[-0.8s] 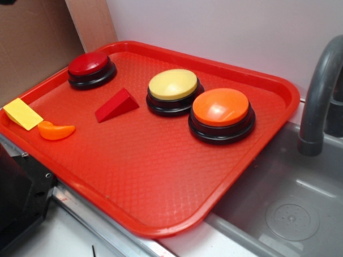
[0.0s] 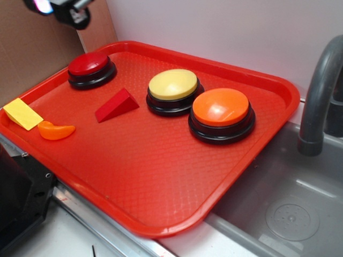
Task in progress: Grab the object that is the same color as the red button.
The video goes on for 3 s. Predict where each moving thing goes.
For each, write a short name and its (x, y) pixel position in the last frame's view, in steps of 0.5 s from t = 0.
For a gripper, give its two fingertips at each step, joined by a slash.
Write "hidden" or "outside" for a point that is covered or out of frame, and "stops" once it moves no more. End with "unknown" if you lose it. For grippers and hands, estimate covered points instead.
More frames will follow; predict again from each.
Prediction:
red wedge block: (117, 105) (117, 105) (117, 105) (118, 106) (117, 105) (88, 79) (59, 54)
robot's right gripper: (59, 17)/(86, 28) (102, 47)/(121, 61) (109, 89)/(125, 105) (122, 101)/(135, 118) (131, 99)/(144, 115) (115, 82)/(125, 95) (66, 25)/(82, 34)

